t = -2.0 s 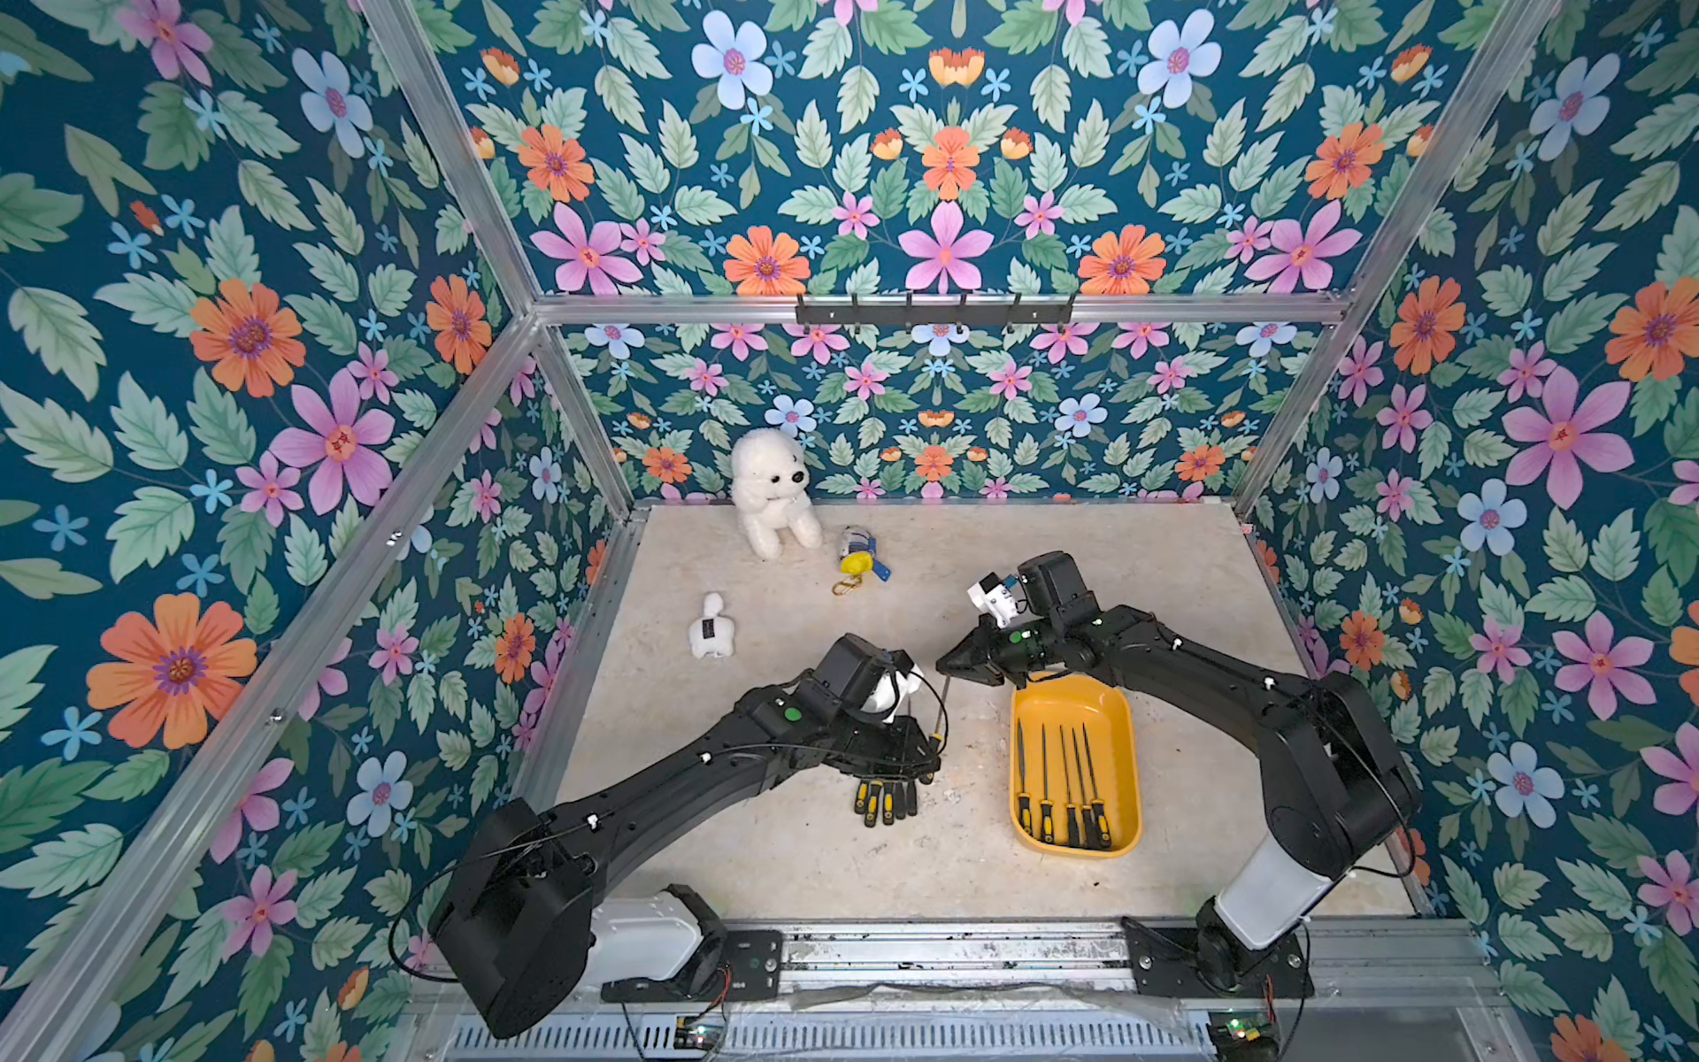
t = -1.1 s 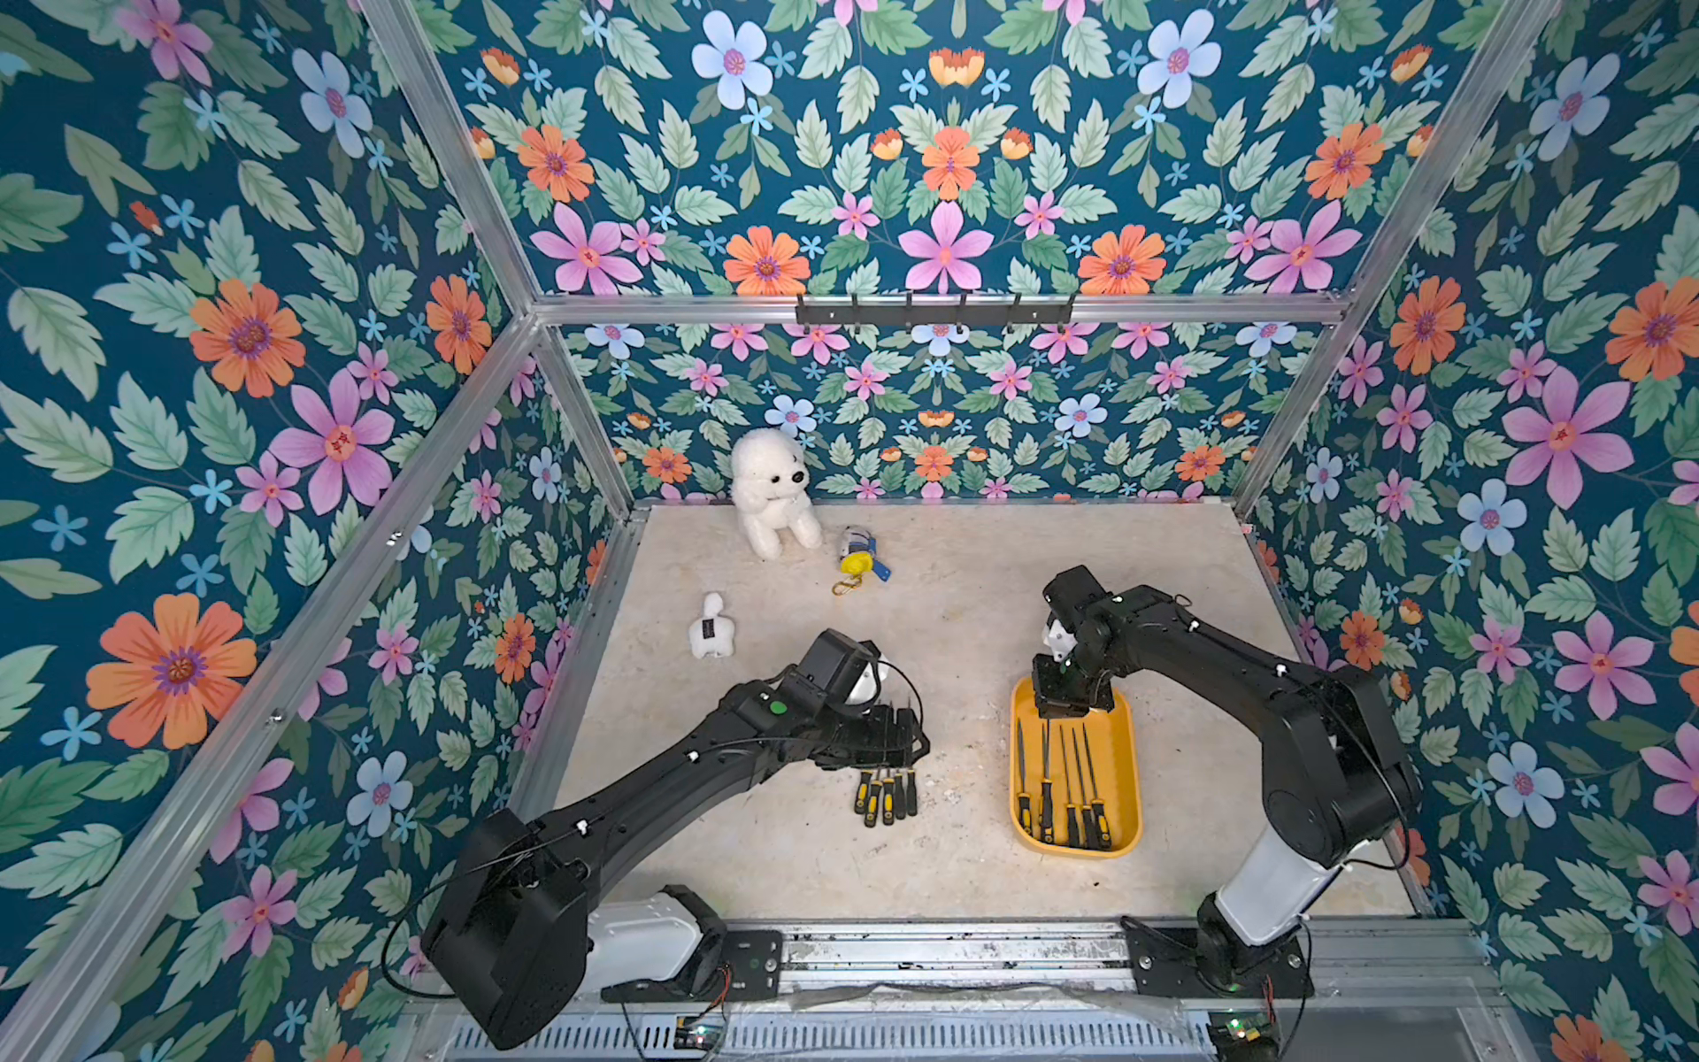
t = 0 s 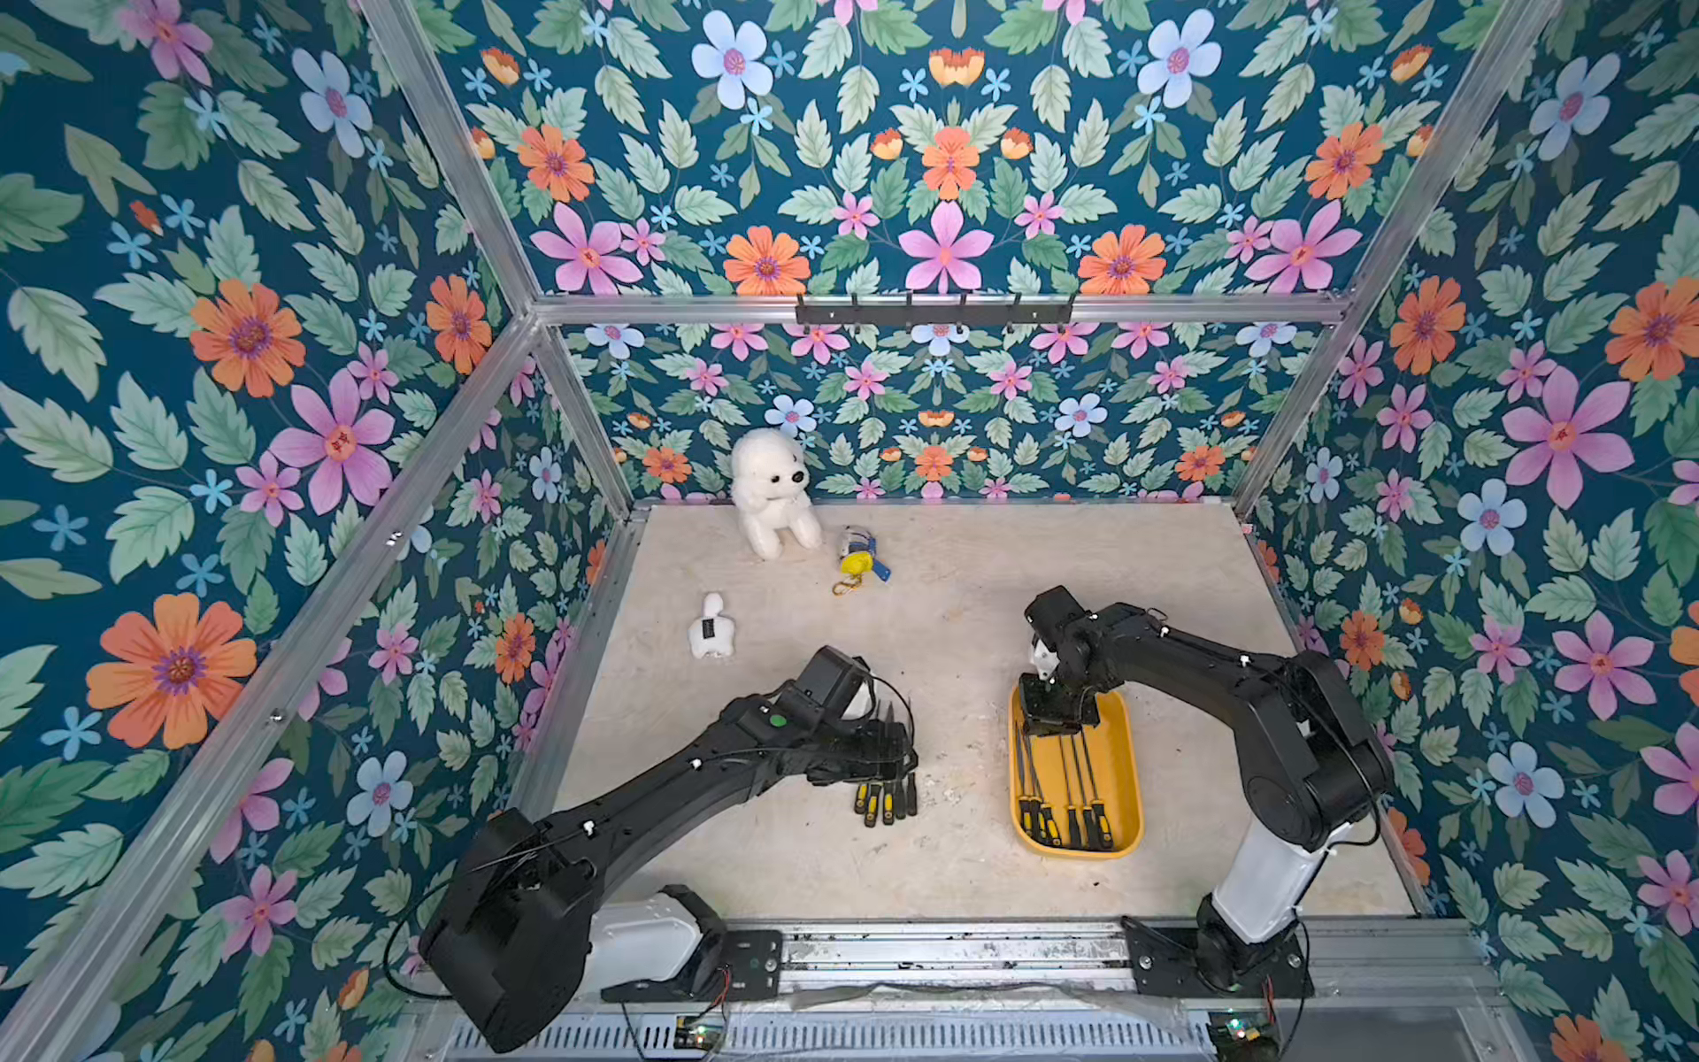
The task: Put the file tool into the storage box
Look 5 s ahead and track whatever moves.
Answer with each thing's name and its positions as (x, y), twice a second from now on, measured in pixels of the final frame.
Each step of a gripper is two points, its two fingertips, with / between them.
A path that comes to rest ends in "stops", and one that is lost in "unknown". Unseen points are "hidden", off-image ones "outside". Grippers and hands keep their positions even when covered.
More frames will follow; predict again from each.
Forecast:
file with black and yellow handle: (871, 757) (871, 757) (871, 757) (866, 755) (880, 733) (916, 724) (935, 732) (996, 732) (1050, 754) (1061, 780) (1056, 784)
left gripper: (916, 767)/(913, 746) (888, 781)/(895, 765) (860, 794)/(877, 785) (852, 796)/(865, 792) (869, 779)/(878, 773) (905, 766)/(913, 758) (926, 768)/(934, 757) (936, 752)/(940, 734) (936, 747)/(937, 727) (929, 756)/(929, 738) (924, 759)/(924, 741)
right gripper: (1025, 730)/(1043, 733) (1026, 713)/(1046, 717) (1027, 696)/(1048, 701) (1027, 698)/(1049, 701) (1018, 682)/(1036, 689) (973, 666)/(988, 678) (946, 670)/(955, 680) (1004, 670)/(1011, 674) (1049, 694)/(1057, 696) (1050, 724)/(1058, 724) (1039, 725)/(1052, 726)

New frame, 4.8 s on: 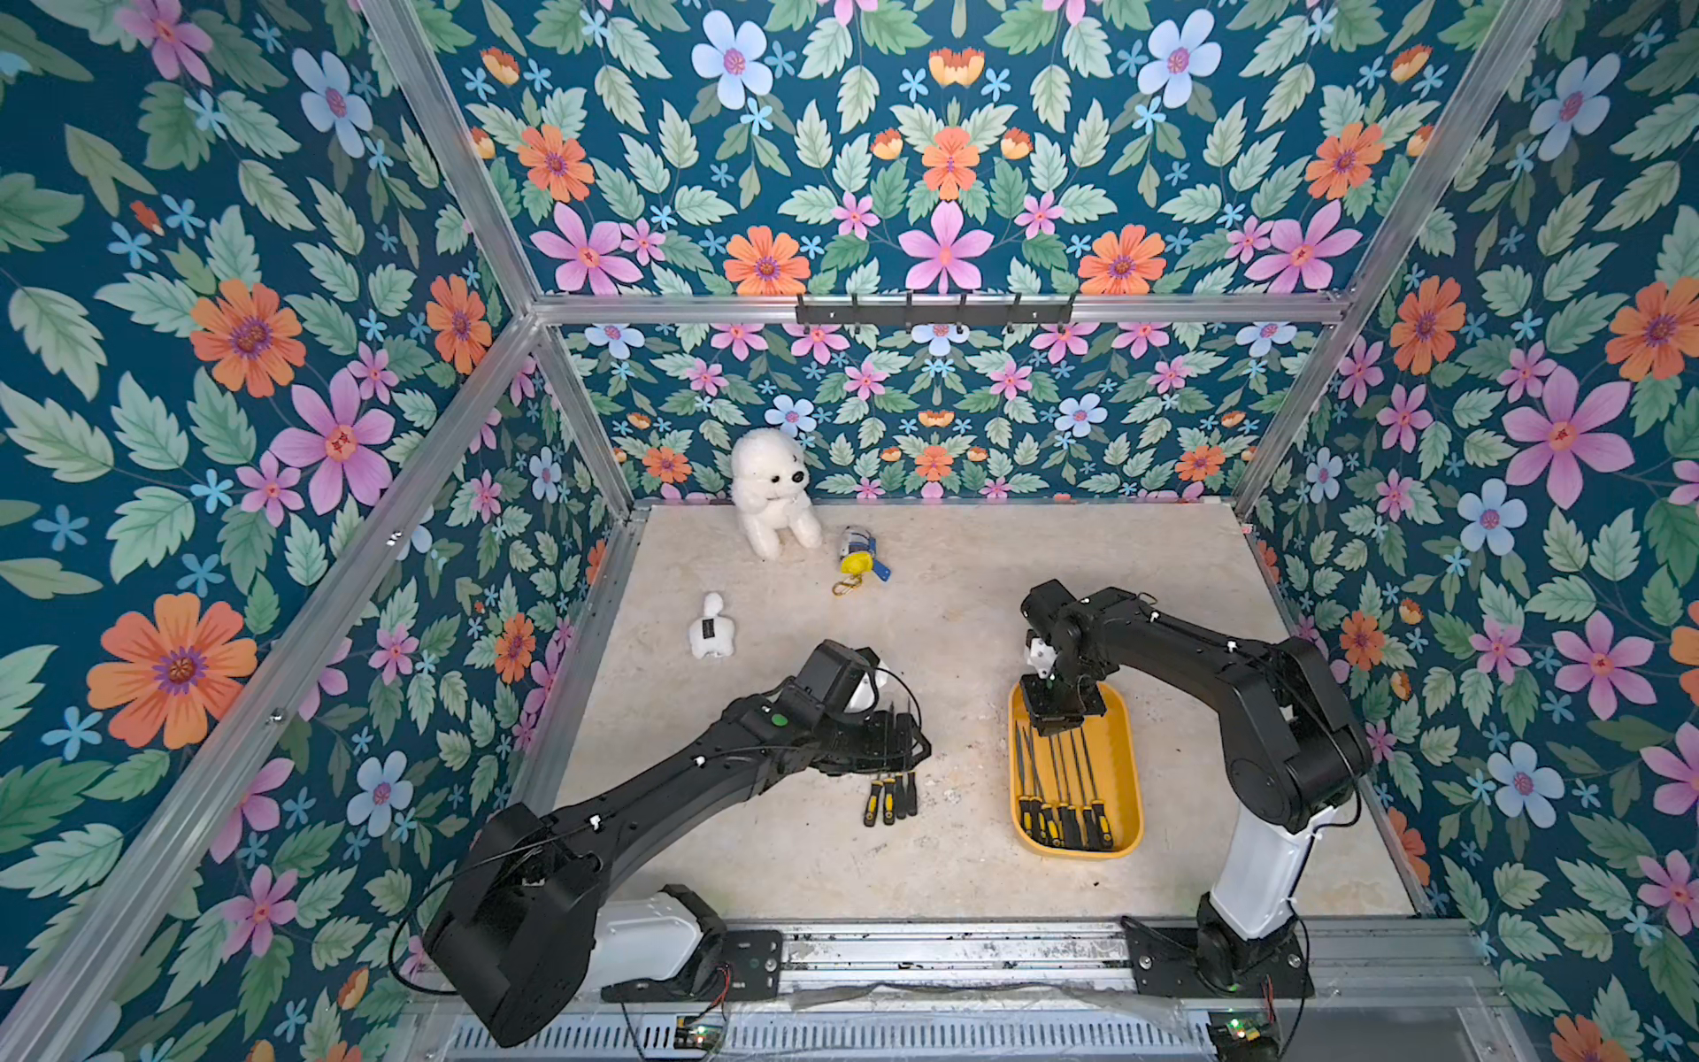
file with black and yellow handle: (879, 767) (879, 767) (879, 767) (879, 767) (879, 767) (867, 760) (883, 740) (934, 728) (961, 739) (1048, 739) (1110, 781)
left gripper: (924, 759)/(924, 741) (924, 759)/(924, 741) (903, 789)/(910, 770) (858, 807)/(877, 797) (862, 810)/(881, 804) (854, 804)/(864, 801) (872, 789)/(882, 783) (923, 772)/(931, 763) (935, 778)/(943, 766) (950, 777)/(955, 759) (950, 775)/(953, 757)
right gripper: (1043, 727)/(1051, 727) (1033, 722)/(1054, 725) (1035, 680)/(1057, 682) (1035, 689)/(1057, 691) (1035, 695)/(1057, 698) (1032, 695)/(1053, 698) (1006, 677)/(1023, 686) (950, 669)/(962, 681) (966, 675)/(972, 682) (1051, 675)/(1059, 677) (1104, 720)/(1112, 720)

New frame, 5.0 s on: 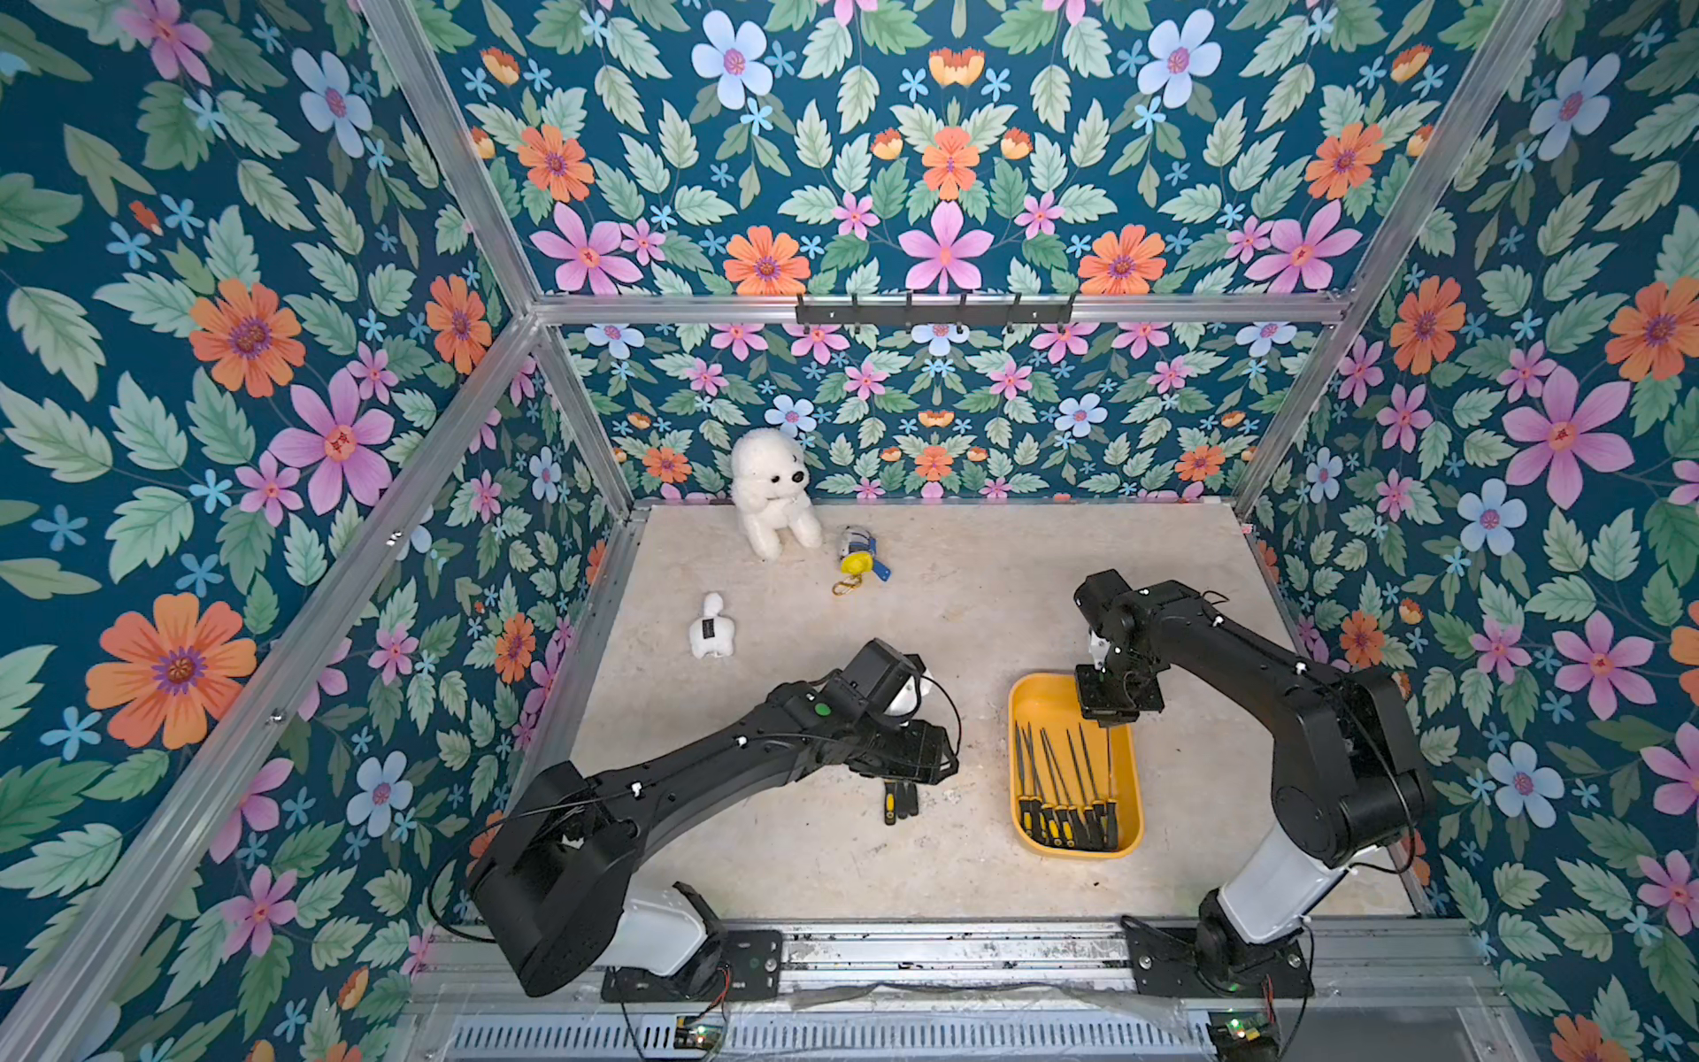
file with black and yellow handle: (889, 765) (889, 765) (889, 765) (889, 765) (889, 765) (884, 765) (882, 767) (872, 769) (877, 762) (906, 753) (942, 743)
left gripper: (950, 775)/(953, 757) (945, 778)/(950, 759) (934, 786)/(942, 770) (892, 796)/(908, 783) (879, 810)/(900, 804) (873, 810)/(887, 807) (871, 807)/(882, 805) (858, 809)/(869, 806) (863, 806)/(874, 803) (895, 798)/(904, 793) (934, 789)/(942, 781)
right gripper: (1104, 720)/(1112, 720) (1099, 727)/(1112, 727) (1088, 709)/(1110, 709) (1075, 677)/(1096, 680) (1070, 682)/(1091, 685) (1067, 688)/(1088, 690) (1062, 693)/(1083, 695) (1061, 693)/(1082, 696) (1054, 693)/(1075, 696) (1010, 691)/(1029, 698) (955, 686)/(971, 699)

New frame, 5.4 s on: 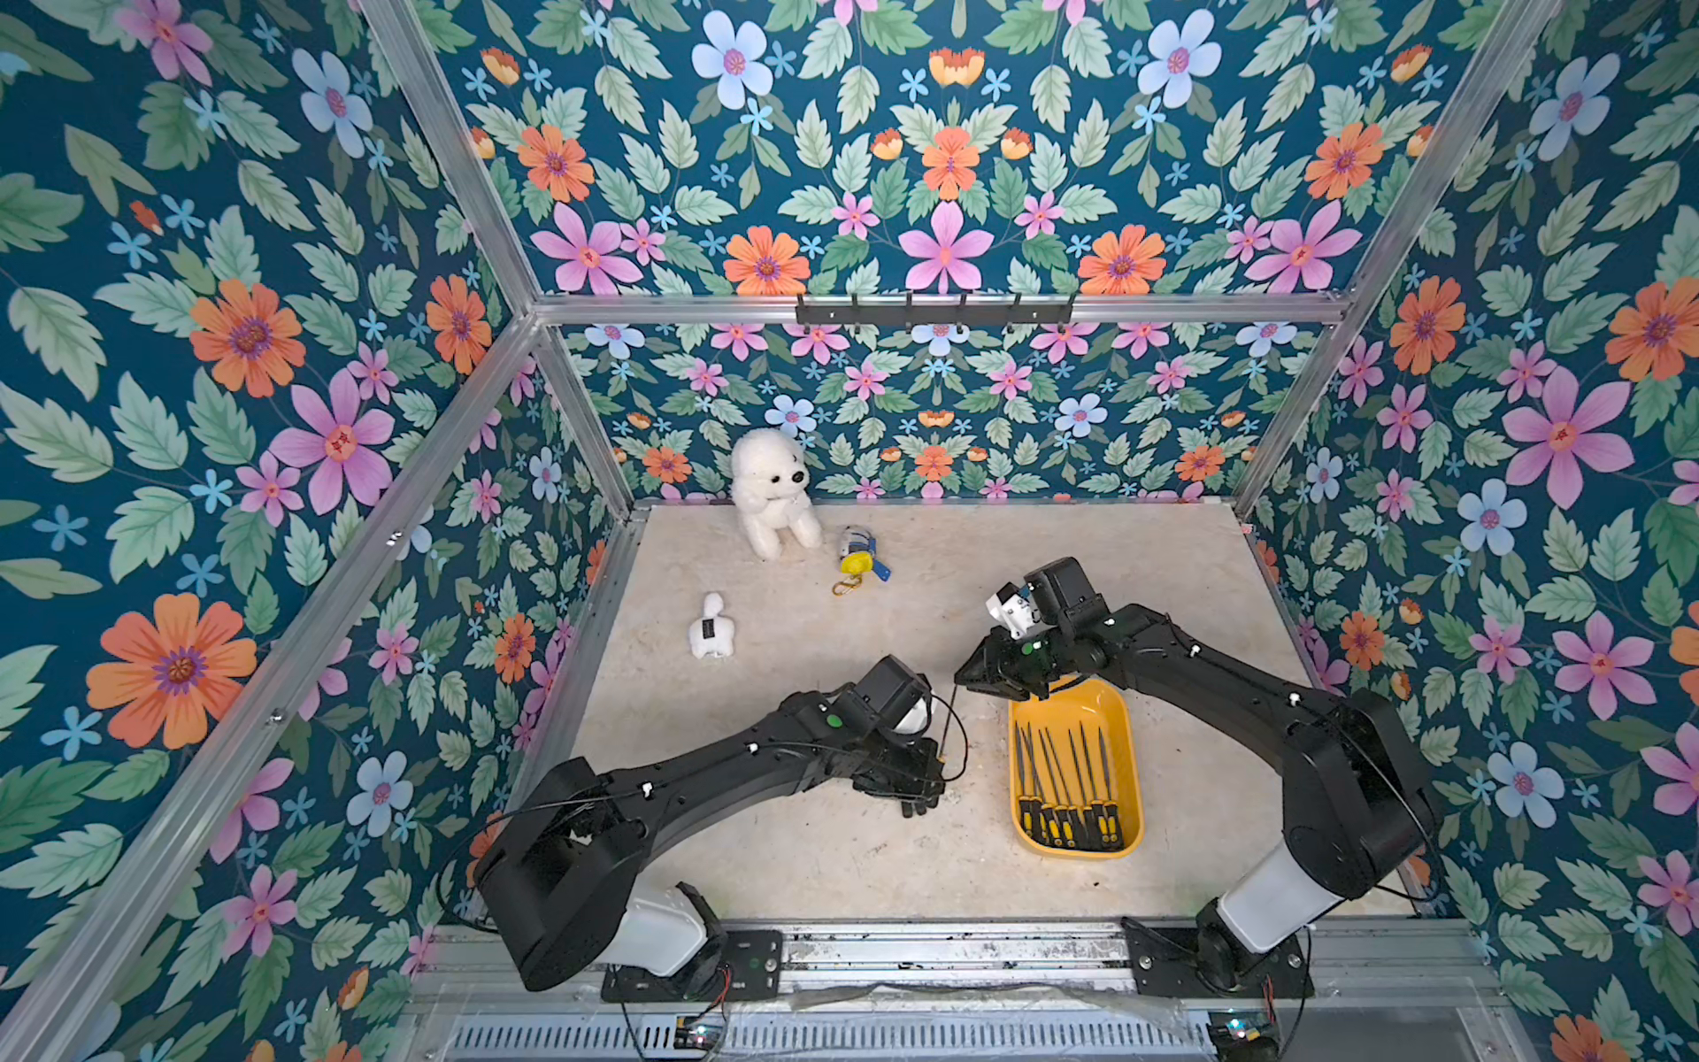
file with black and yellow handle: (942, 743) (942, 749) (1003, 741) (1069, 772) (1085, 784) stops
file with black and yellow handle: (900, 759) (900, 759) (900, 759) (900, 759) (900, 759) (900, 759) (900, 759) (900, 759) (900, 758) (923, 747) (939, 743)
file with black and yellow handle: (910, 757) (910, 757) (910, 757) (910, 757) (910, 757) (910, 757) (910, 757) (916, 759) (956, 778) stops
left gripper: (932, 791)/(940, 783) (932, 794)/(942, 783) (961, 775)/(966, 757) (955, 777)/(958, 759) (942, 783)/(948, 765) (925, 790)/(937, 775) (897, 803)/(916, 792) (894, 806)/(912, 799) (895, 801)/(905, 795) (916, 793)/(925, 786) (931, 789)/(939, 781)
right gripper: (953, 677)/(966, 690) (948, 690)/(953, 698) (1006, 677)/(1014, 682) (1061, 715)/(1069, 716) (1071, 728)/(1084, 728) (1066, 727)/(1085, 727) (1057, 694)/(1078, 694) (1059, 701)/(1080, 701) (1050, 695)/(1070, 697) (998, 674)/(1014, 684) (948, 672)/(961, 686)

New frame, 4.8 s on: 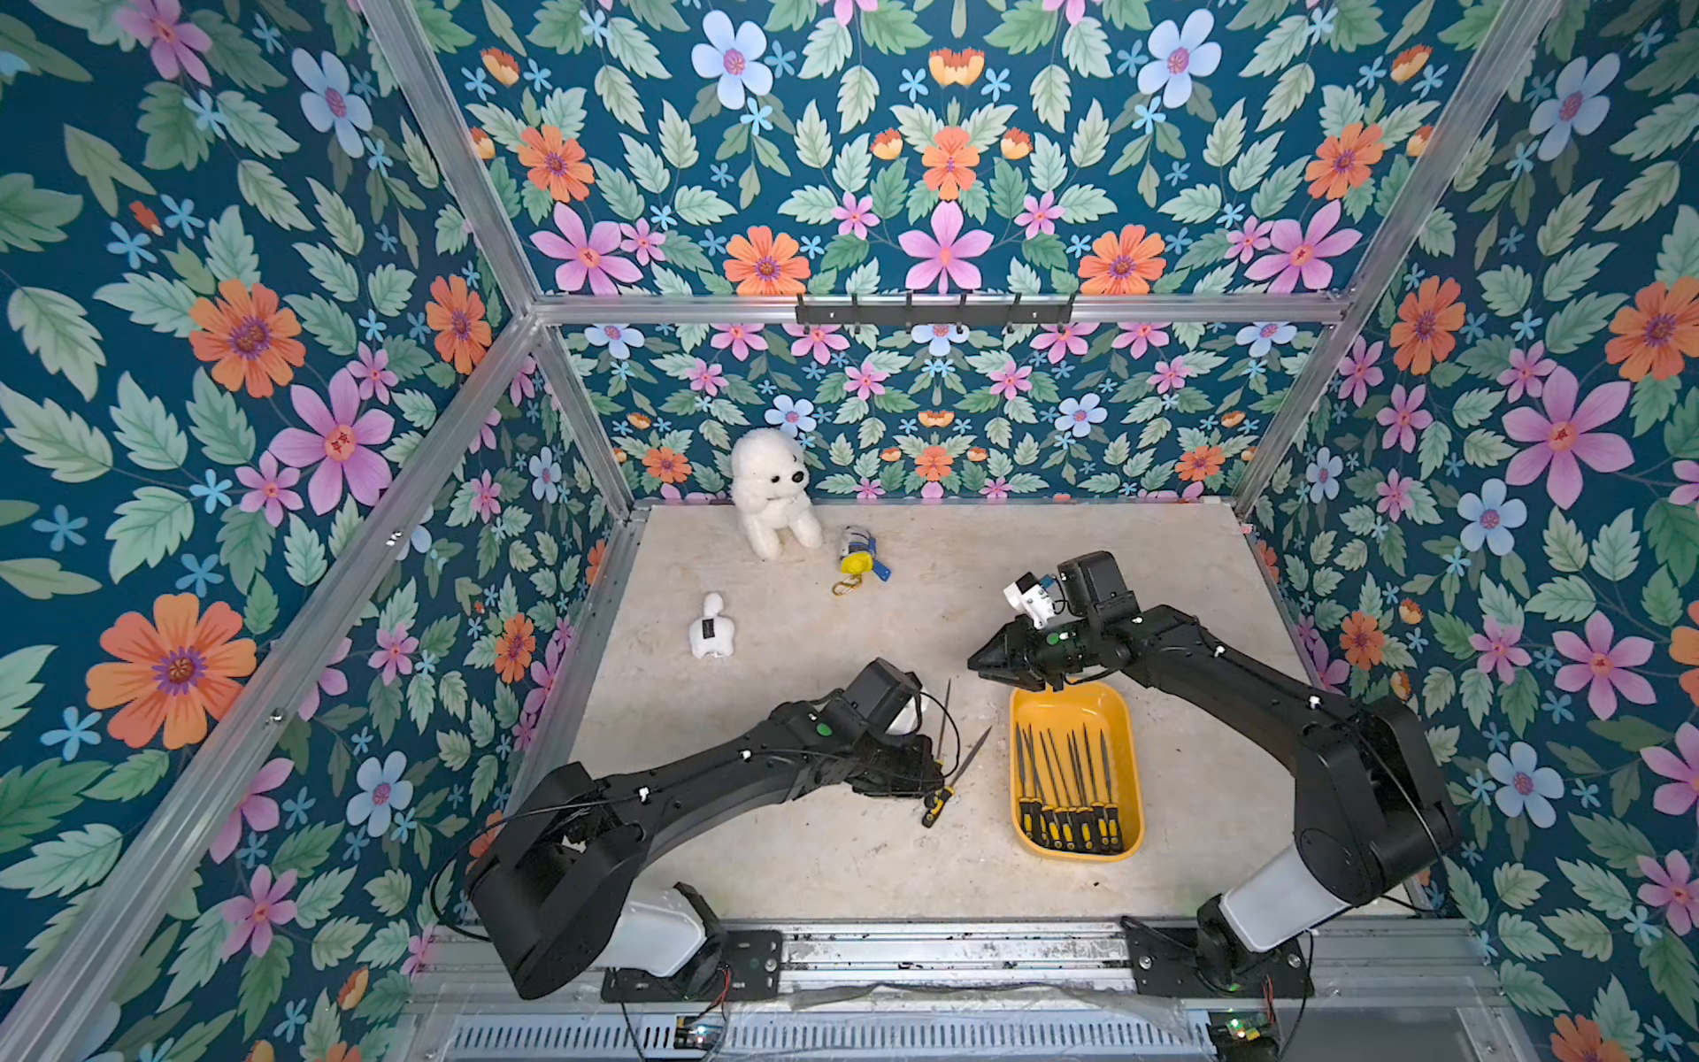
file with black and yellow handle: (937, 741) (940, 743) (940, 743) (940, 743) (951, 753) (997, 757) (1058, 765) (1068, 787) stops
left gripper: (929, 789)/(937, 781) (932, 789)/(940, 781) (932, 789)/(940, 781) (932, 789)/(940, 781) (945, 787)/(954, 773) (952, 763)/(958, 744) (945, 746)/(948, 727) (939, 769)/(943, 751) (937, 778)/(946, 763) (934, 793)/(951, 782) (931, 806)/(953, 800)
right gripper: (966, 661)/(980, 677) (947, 680)/(959, 692) (950, 690)/(961, 701) (950, 695)/(959, 703) (954, 697)/(962, 703) (996, 697)/(1003, 700) (1055, 709)/(1063, 709) (1058, 732)/(1068, 732) (1043, 734)/(1059, 734) (1042, 716)/(1061, 716) (1040, 700)/(1061, 701)

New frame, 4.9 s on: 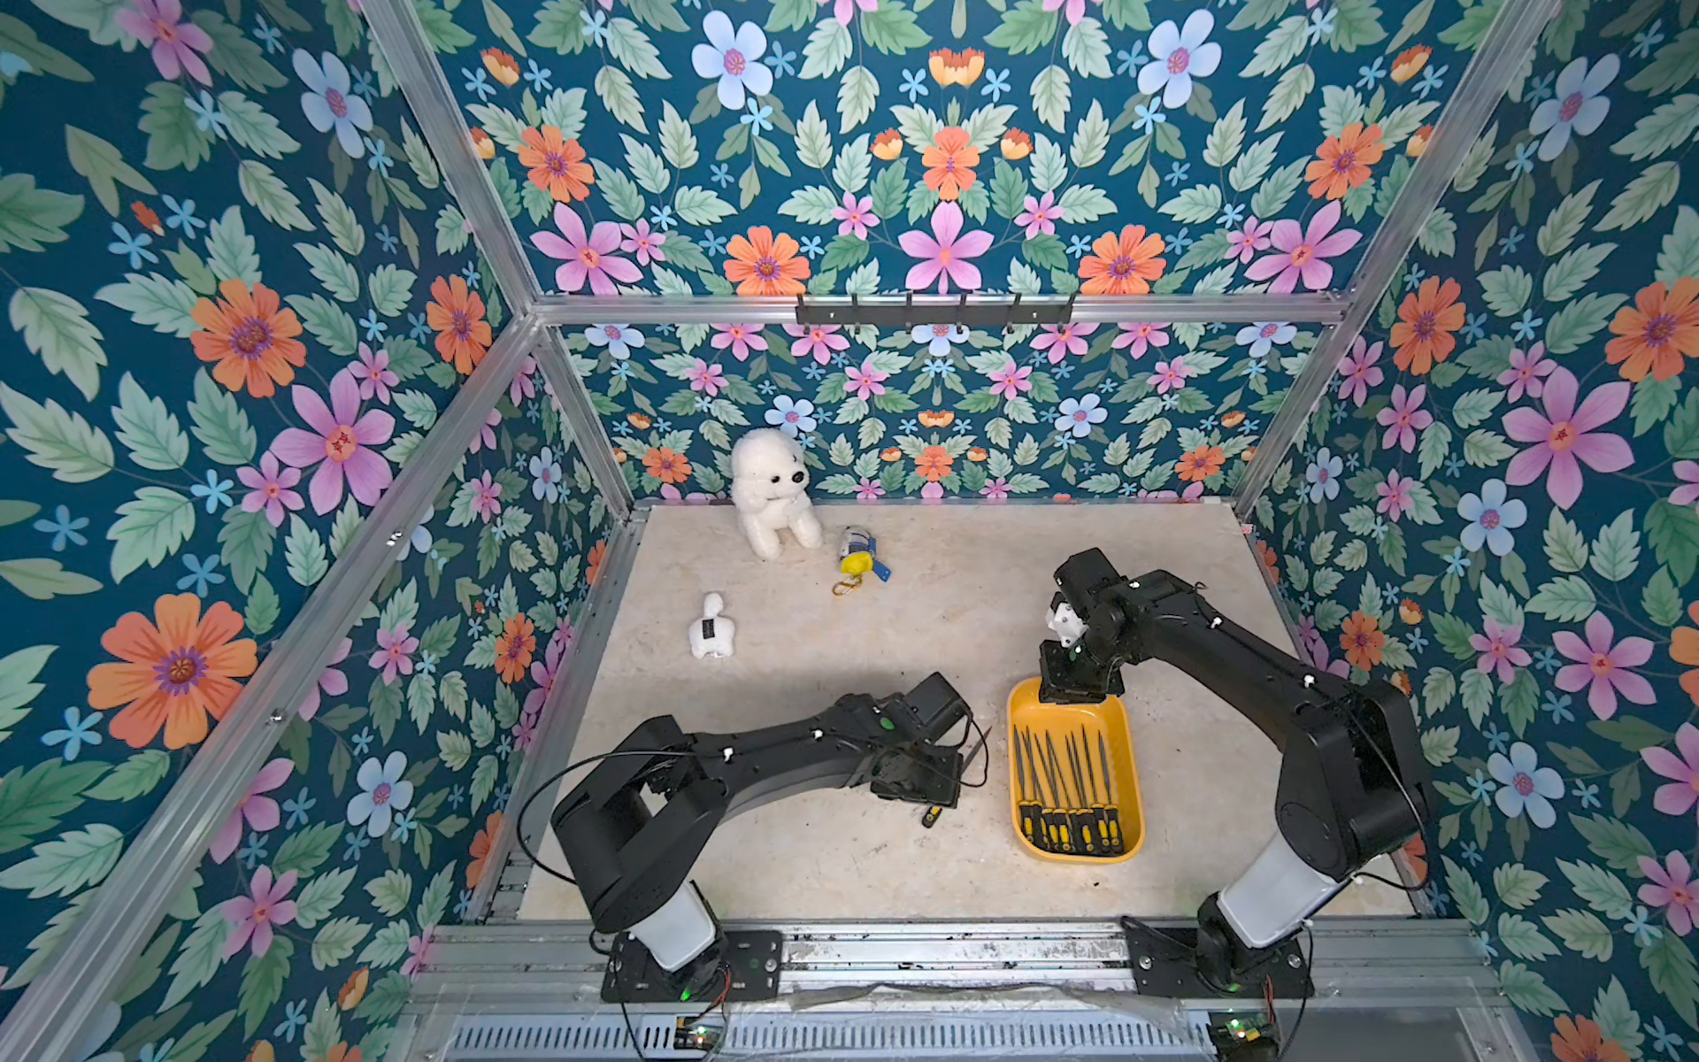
file with black and yellow handle: (956, 778) (953, 778) (945, 763) (955, 736) (974, 740) (1040, 736) (1076, 772) (1073, 784) stops
left gripper: (932, 804)/(956, 796) (926, 810)/(942, 815) (921, 800)/(932, 801) (934, 784)/(945, 778) (947, 782)/(957, 772) (971, 762)/(977, 744) (967, 764)/(973, 745) (960, 769)/(967, 751) (952, 757)/(959, 737) (890, 714)/(898, 696) (684, 663)/(703, 656)
right gripper: (1041, 701)/(1062, 701) (1038, 698)/(1059, 701) (1025, 696)/(1045, 701) (988, 661)/(1002, 673) (982, 680)/(990, 687) (1045, 668)/(1053, 671) (1068, 710)/(1076, 710) (1057, 725)/(1072, 725) (1055, 713)/(1075, 714) (1087, 680)/(1109, 676) (1161, 673)/(1187, 641)

